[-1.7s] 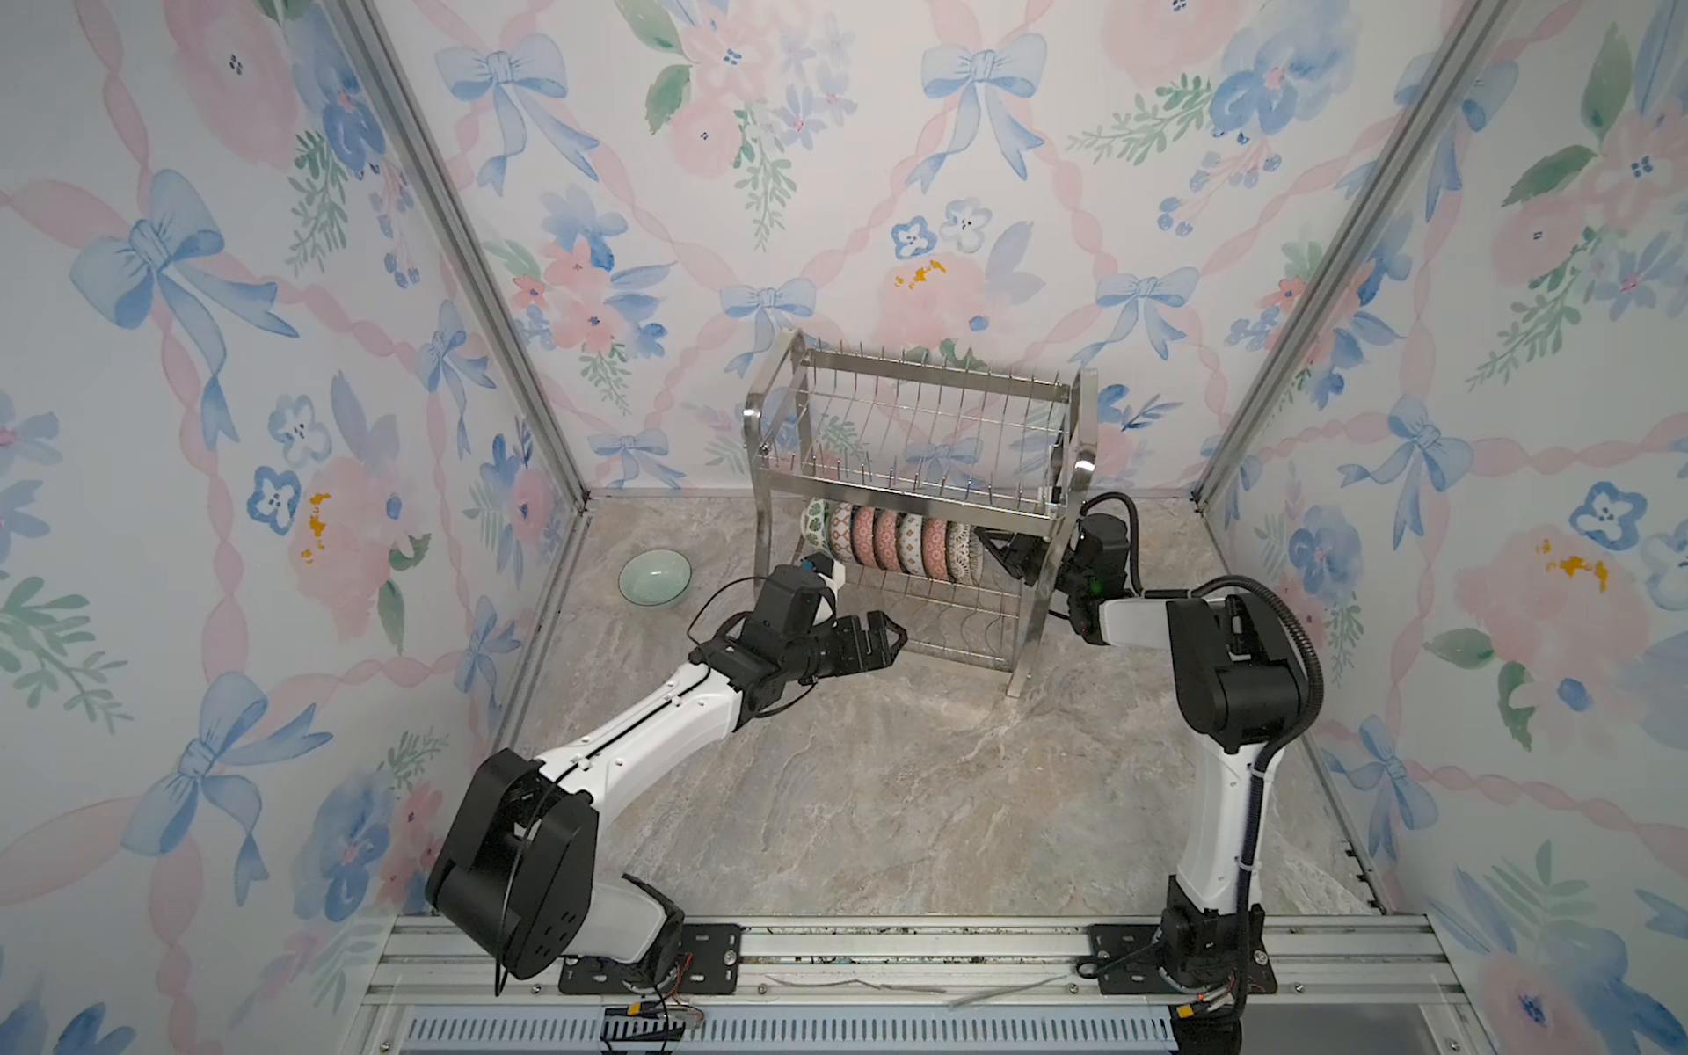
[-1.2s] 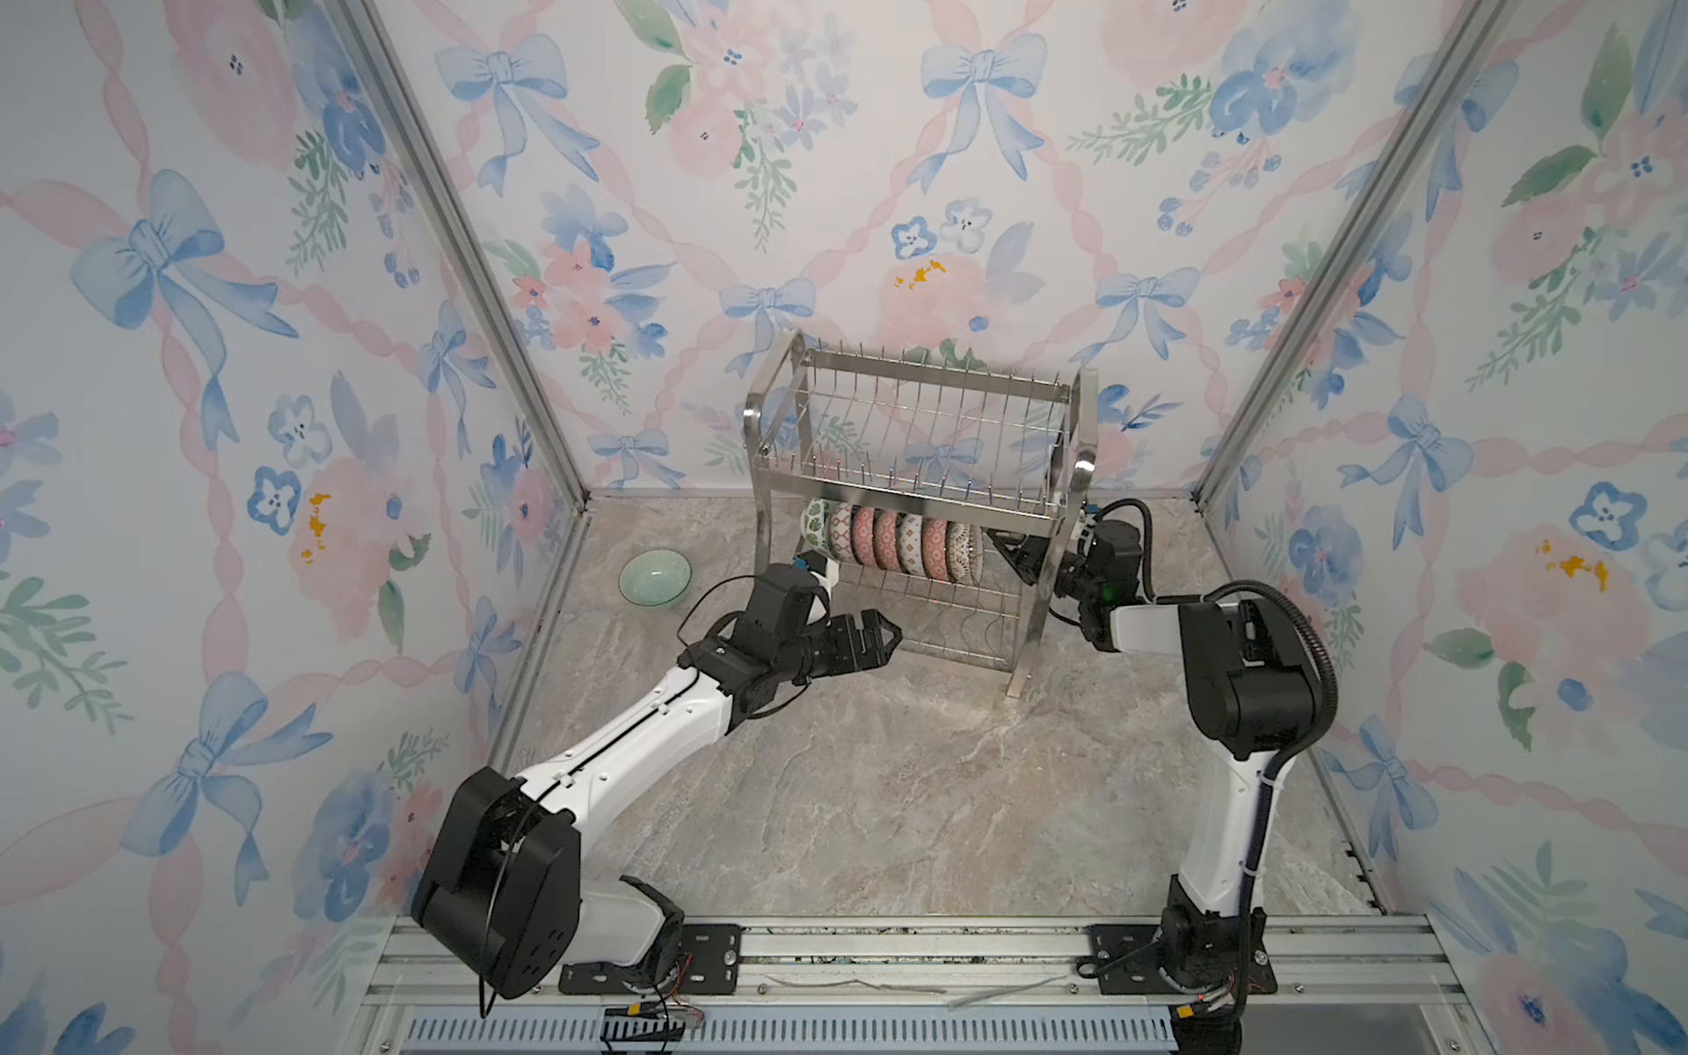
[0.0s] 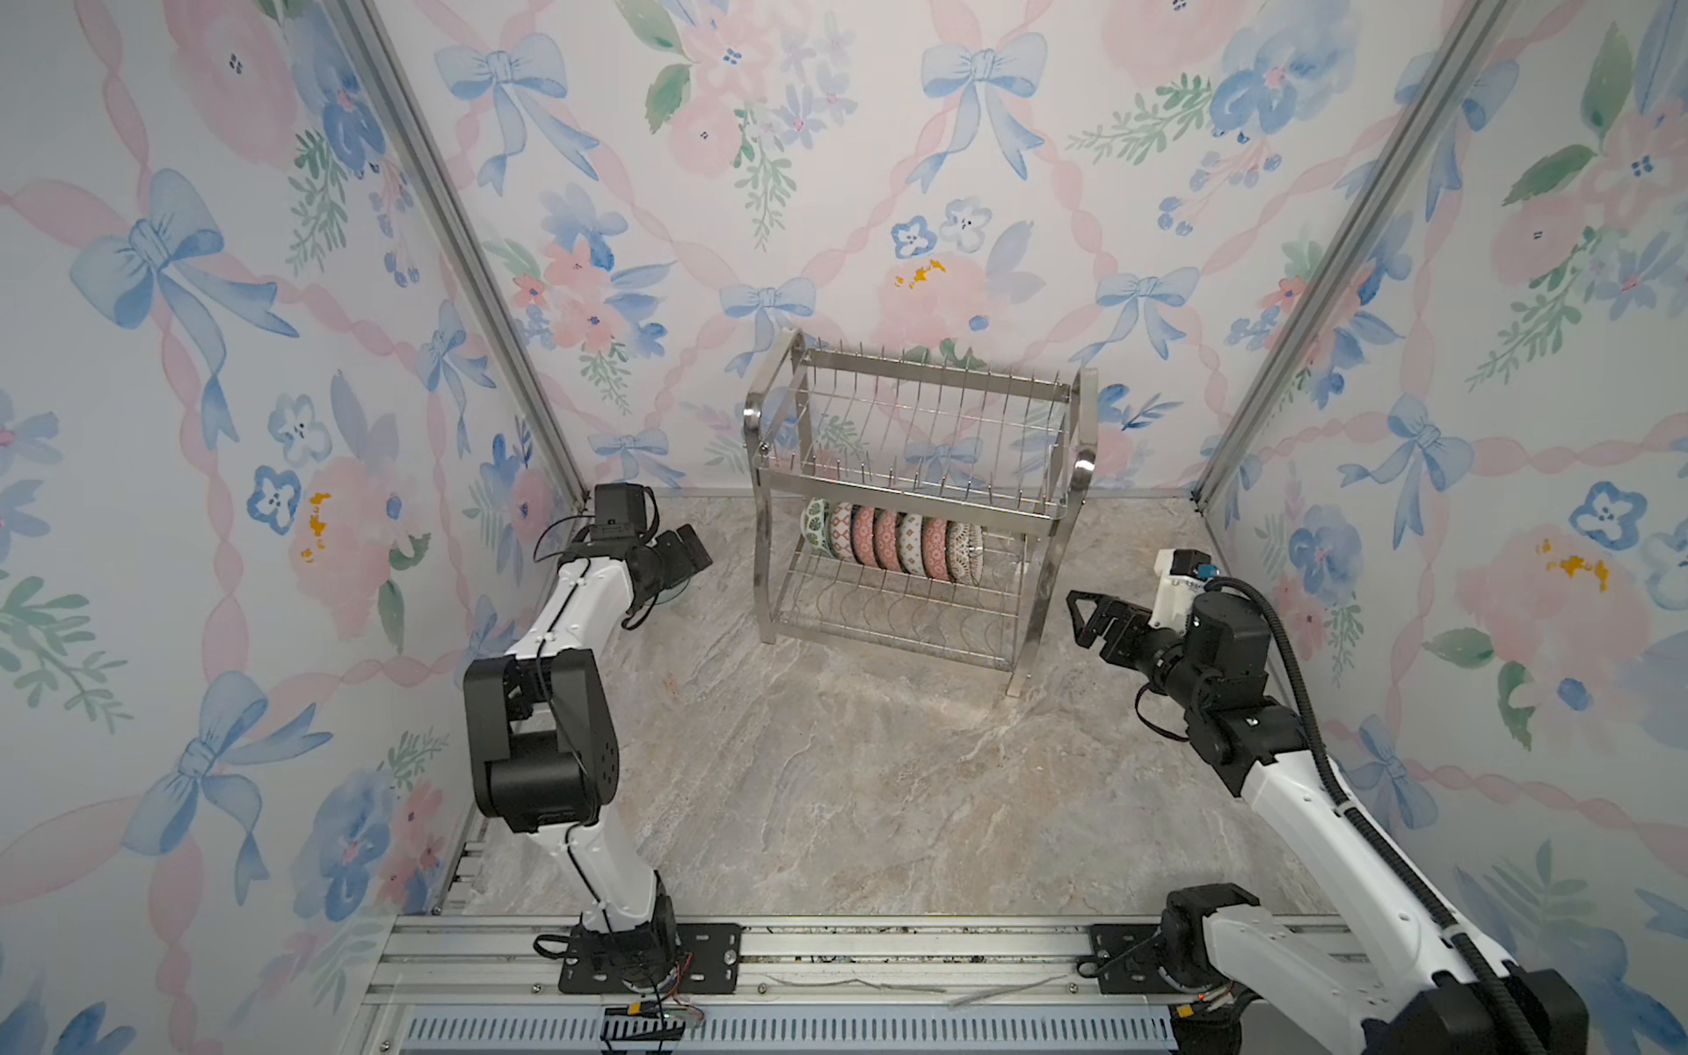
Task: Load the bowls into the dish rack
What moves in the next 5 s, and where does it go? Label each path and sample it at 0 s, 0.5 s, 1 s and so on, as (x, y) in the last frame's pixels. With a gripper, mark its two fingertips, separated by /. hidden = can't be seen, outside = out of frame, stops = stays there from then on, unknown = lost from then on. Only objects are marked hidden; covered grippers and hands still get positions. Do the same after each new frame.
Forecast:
pale green bowl: (654, 575) (654, 575) hidden (649, 622) (700, 663) (820, 702) (884, 711) (892, 711) (894, 710) (894, 709) hidden
robot's left gripper: (650, 588)/(702, 554) (643, 585)/(696, 565) (678, 584)/(715, 579) (679, 595)/(683, 595) (727, 648)/(731, 648) (874, 714)/(878, 715) (921, 722)/(938, 730) (876, 655)/(941, 676) (747, 678)/(794, 655) (746, 705)/(776, 674) (747, 705)/(777, 674)
robot's right gripper: (1069, 596)/(1122, 612) (999, 654)/(1062, 639) (997, 651)/(1062, 635) (996, 646)/(1059, 630) (982, 647)/(1043, 628) (1010, 630)/(1073, 618) (1042, 623)/(1108, 617) (1032, 631)/(1097, 624) (920, 677)/(983, 655) (836, 713)/(890, 690) (842, 719)/(873, 706)

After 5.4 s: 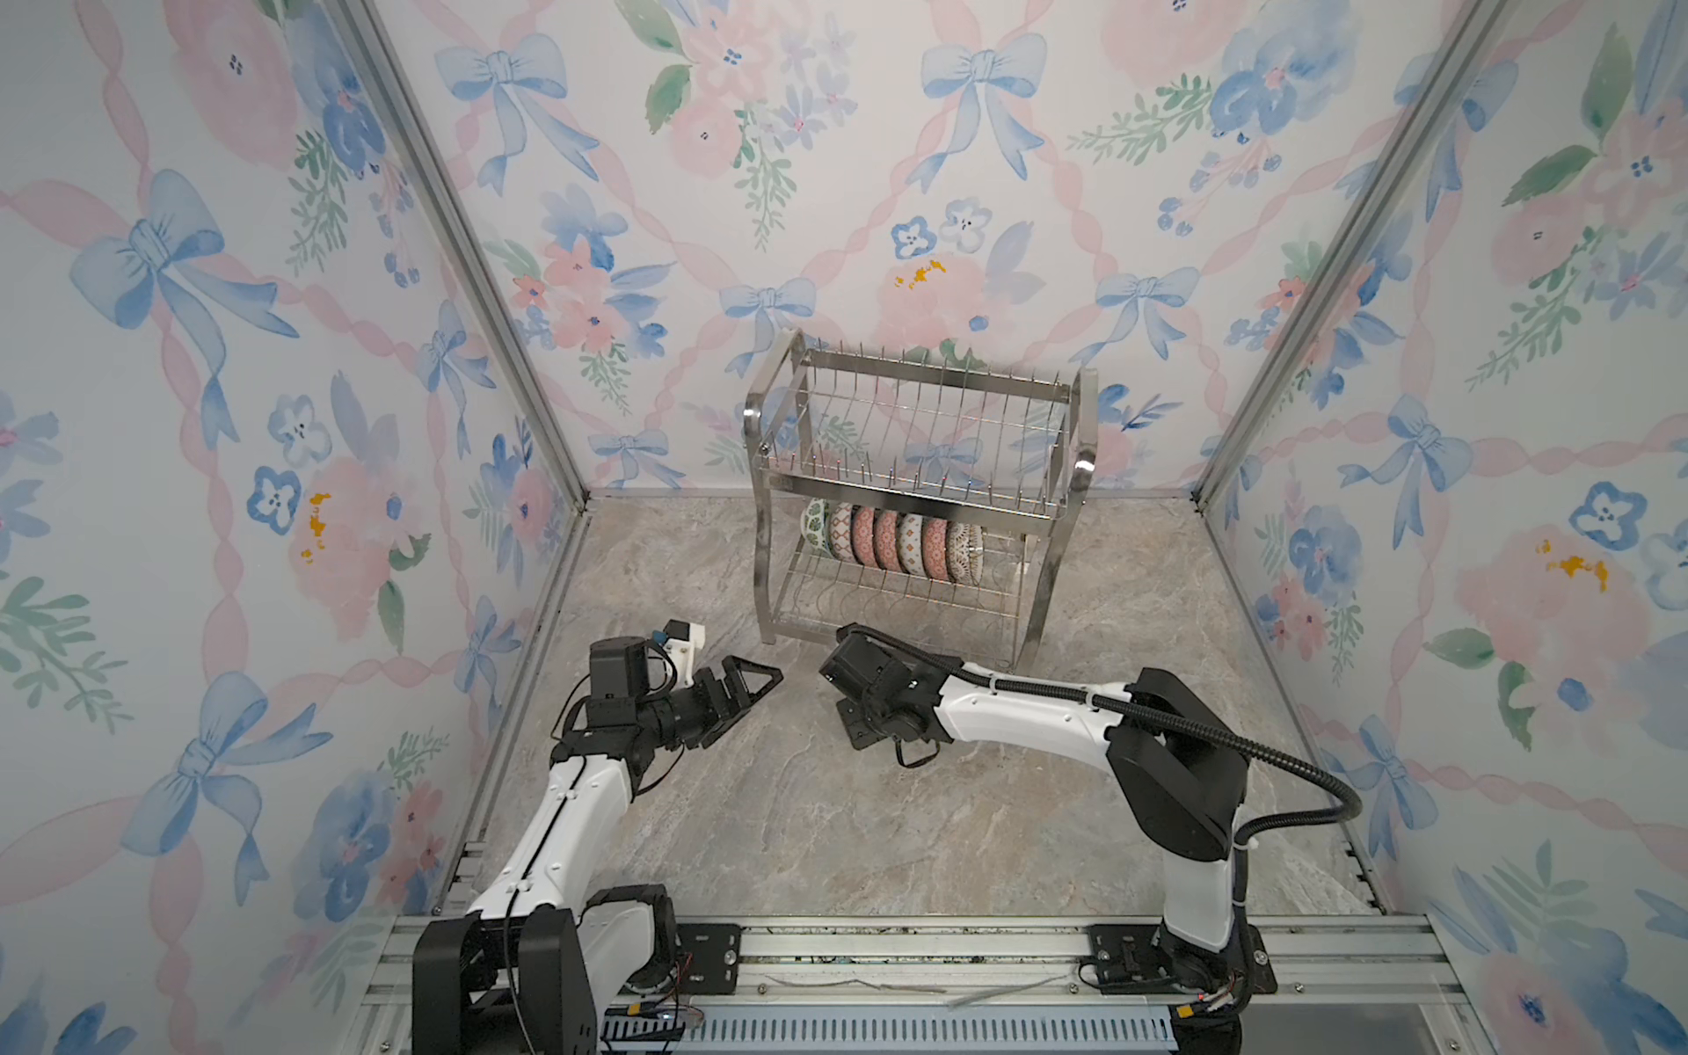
pale green bowl: hidden hidden hidden hidden (1087, 604) (1046, 582) (1005, 561) (992, 557) stops
robot's left gripper: (750, 706)/(780, 676) (796, 689)/(835, 671) (842, 662)/(886, 652) (893, 663)/(938, 657) (895, 654)/(942, 645) (896, 642)/(944, 633) (893, 648)/(942, 638) stops
robot's right gripper: (861, 713)/(870, 709) (909, 705)/(914, 703) (1028, 697)/(1033, 697) (1109, 641)/(1113, 643) (1078, 574)/(1081, 576) (1041, 527)/(1043, 529) (1006, 528)/(1008, 530) (990, 527)/(991, 529) (983, 530)/(984, 532) stops

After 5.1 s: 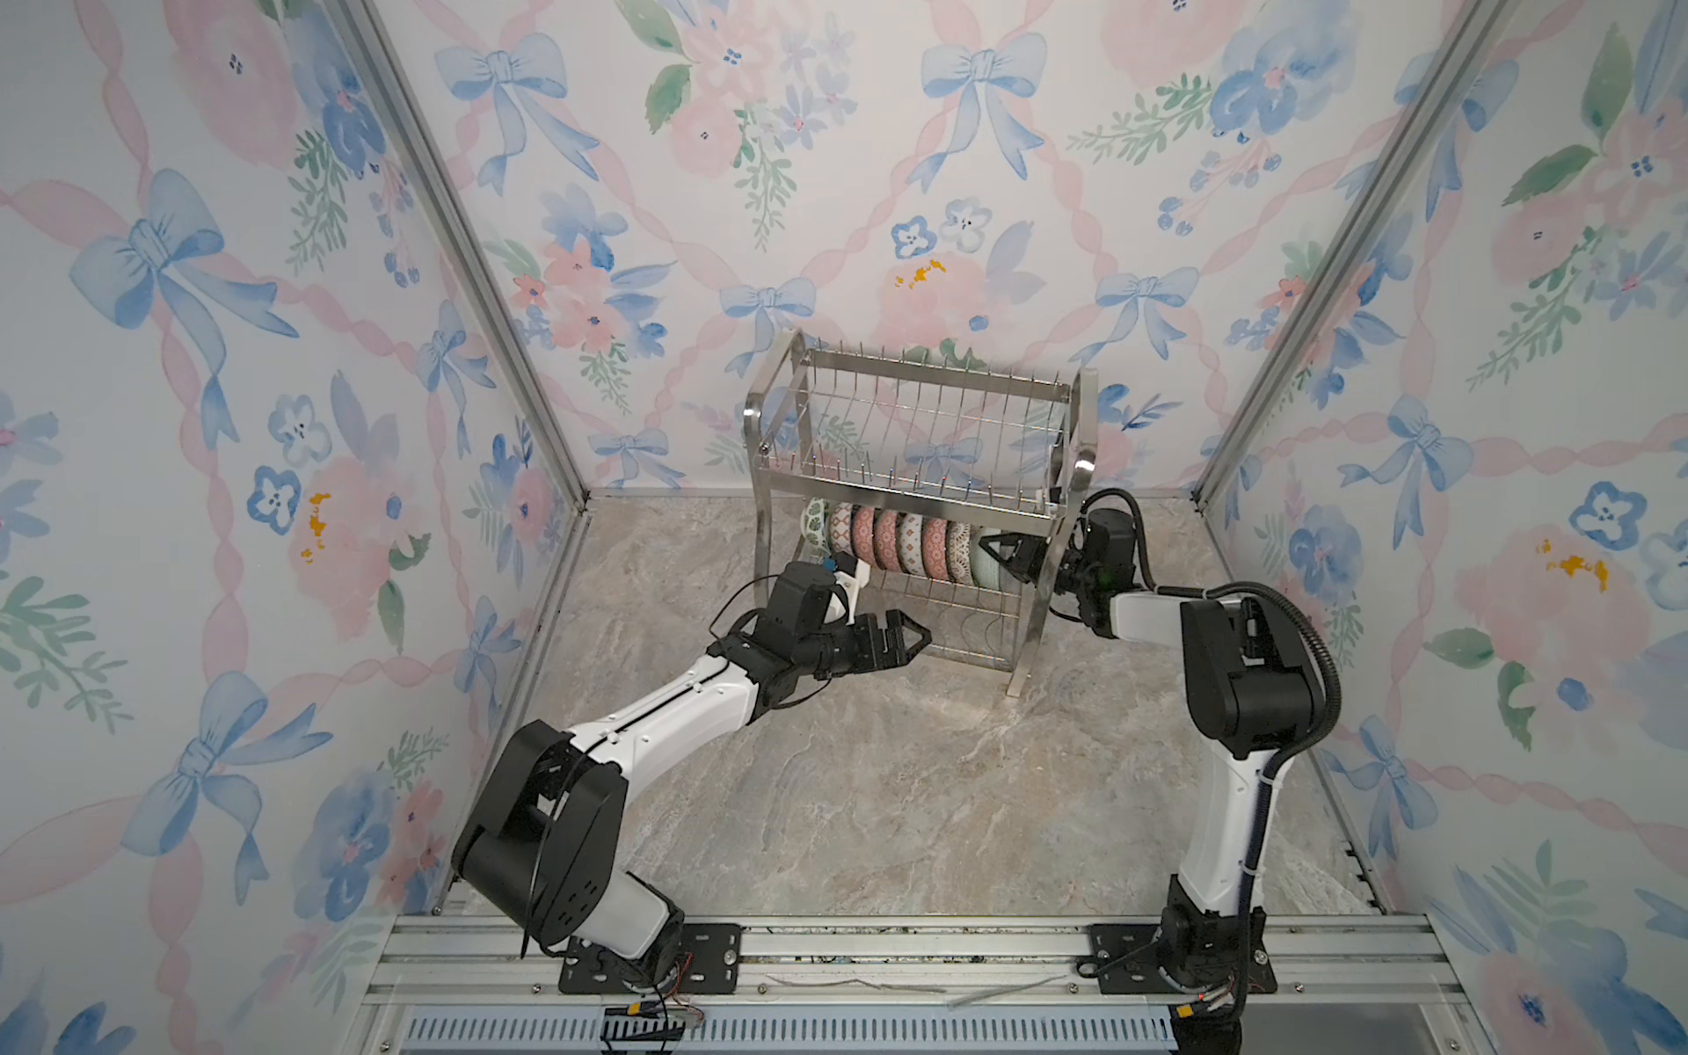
robot's left gripper: (881, 648)/(929, 638) (880, 647)/(929, 637) (863, 638)/(912, 627) (812, 620)/(865, 610) (673, 599)/(737, 576) (603, 669)/(667, 643) (642, 638)/(707, 629) stops
robot's right gripper: (982, 541)/(985, 544) (983, 540)/(989, 545) (1010, 548)/(1019, 558) (1046, 543)/(1067, 560) (1114, 571)/(1166, 601) (1156, 645)/(1221, 678) (1101, 649)/(1172, 657) (1098, 637)/(1169, 647) stops

